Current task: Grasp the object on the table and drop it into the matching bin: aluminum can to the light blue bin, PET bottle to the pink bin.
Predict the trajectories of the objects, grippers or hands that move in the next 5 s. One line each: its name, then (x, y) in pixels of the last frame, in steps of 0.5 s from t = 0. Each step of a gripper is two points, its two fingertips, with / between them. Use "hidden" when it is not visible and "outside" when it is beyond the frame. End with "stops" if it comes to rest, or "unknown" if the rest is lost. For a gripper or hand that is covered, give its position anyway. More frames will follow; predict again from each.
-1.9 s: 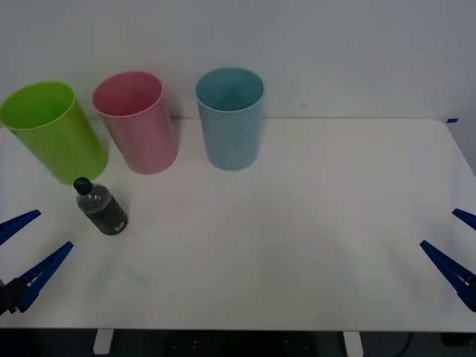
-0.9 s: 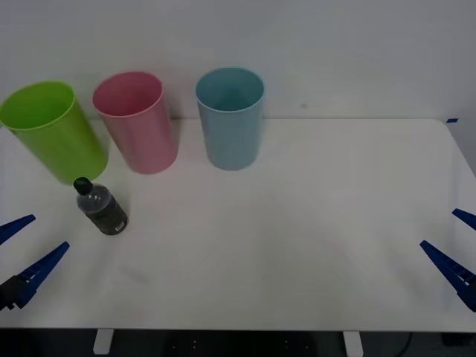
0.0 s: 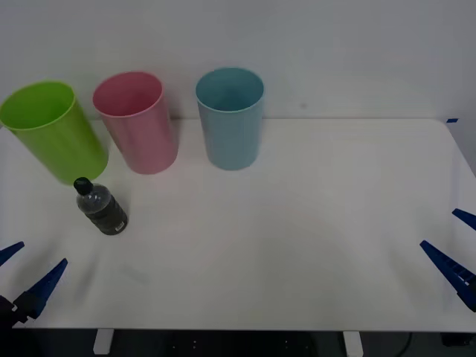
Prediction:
clear PET bottle with dark label and black cap: (101, 207) (101, 207) (101, 207) (101, 207) (101, 207) (101, 207) (101, 207) (97, 206) (87, 200) (72, 179) (60, 136)
robot's left gripper: (62, 260)/(21, 245) (59, 256)/(18, 248) (81, 242)/(43, 232) (104, 232)/(66, 223) (115, 219)/(78, 210) (123, 207)/(87, 198) (121, 206)/(92, 198) (108, 202)/(101, 200) (98, 197)/(90, 195) (87, 173)/(79, 171) (70, 135)/(63, 134)

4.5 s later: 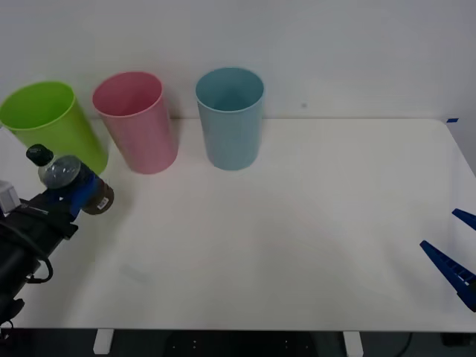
clear PET bottle with dark label and black cap: (73, 181) (60, 139) (48, 96) (64, 66) (100, 45) (122, 68) (138, 107) (146, 124) (137, 130) (145, 129) (144, 129)
robot's left gripper: (87, 175)/(79, 174) (72, 138)/(64, 137) (50, 86)/(42, 86) (78, 52)/(69, 52) (116, 35)/(107, 35) (119, 36)/(110, 35) (134, 38)/(93, 33) (134, 41)/(93, 37) (119, 59)/(80, 56) (92, 102)/(54, 95) (58, 154)/(20, 138)

